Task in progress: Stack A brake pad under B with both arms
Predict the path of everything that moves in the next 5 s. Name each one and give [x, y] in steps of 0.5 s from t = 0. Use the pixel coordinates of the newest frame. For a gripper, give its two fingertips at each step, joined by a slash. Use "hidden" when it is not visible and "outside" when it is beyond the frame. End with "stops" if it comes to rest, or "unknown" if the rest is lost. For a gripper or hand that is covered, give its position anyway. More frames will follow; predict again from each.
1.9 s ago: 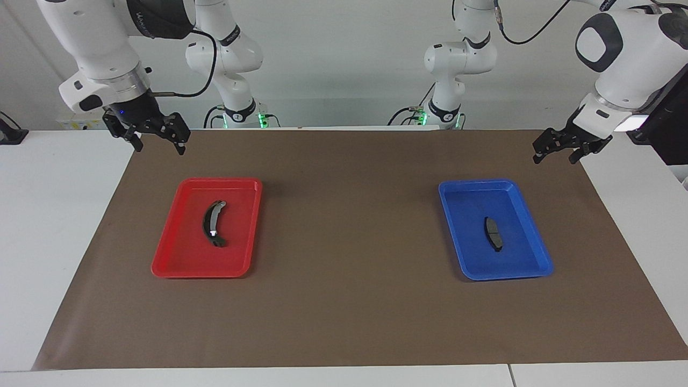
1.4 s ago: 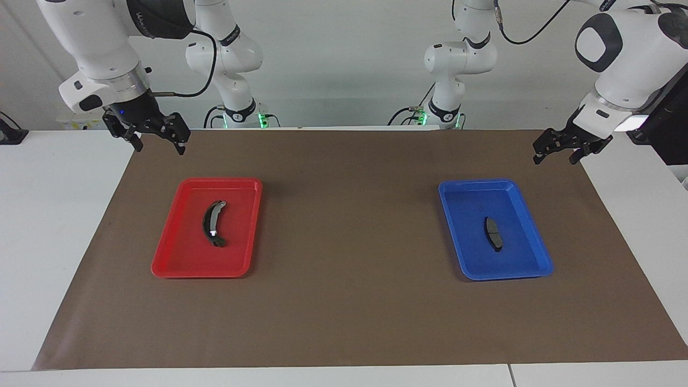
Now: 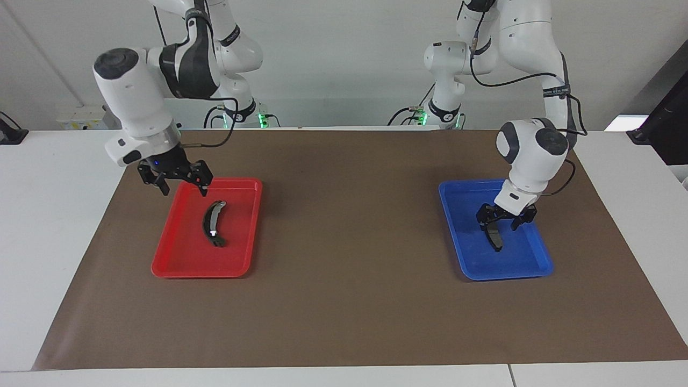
long curved brake shoe: [214, 223] [214, 223] [214, 223] [214, 223] [213, 223] [221, 223] [251, 221] [298, 221] [348, 223] [356, 226] [357, 226]
small dark brake pad: [493, 233] [493, 233] [492, 229] [459, 221] [392, 222] [362, 227] [357, 229] stops
robot's left gripper: [487, 228]/[515, 227] [483, 233]/[507, 232] [492, 227]/[504, 227] [456, 219]/[469, 219] [381, 218]/[393, 217] [352, 228]/[365, 229] [351, 228]/[379, 228] [428, 211]/[459, 212] [507, 191]/[540, 192] [540, 165]/[574, 165] [547, 159]/[582, 159]
robot's right gripper: [168, 194]/[203, 195] [194, 221]/[224, 220] [195, 226]/[224, 224] [199, 226]/[224, 224] [204, 227]/[218, 225] [204, 226]/[218, 224] [238, 223]/[253, 221] [296, 223]/[310, 222] [337, 225]/[350, 224] [343, 228]/[357, 227] [344, 228]/[357, 227]

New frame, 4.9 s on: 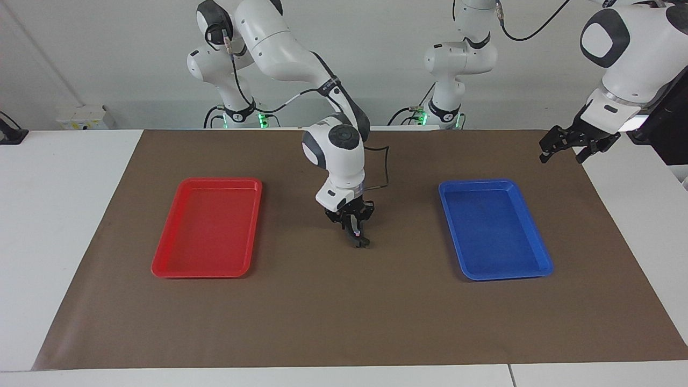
robot's right gripper: [344, 228]/[357, 227] [346, 230]/[358, 229] [342, 231]/[363, 229] [321, 230]/[352, 230] [227, 219]/[263, 222] [162, 177]/[200, 181] [148, 150]/[186, 155] [142, 147]/[180, 152] [148, 139]/[188, 141] [143, 135]/[184, 136] [140, 136]/[180, 137]

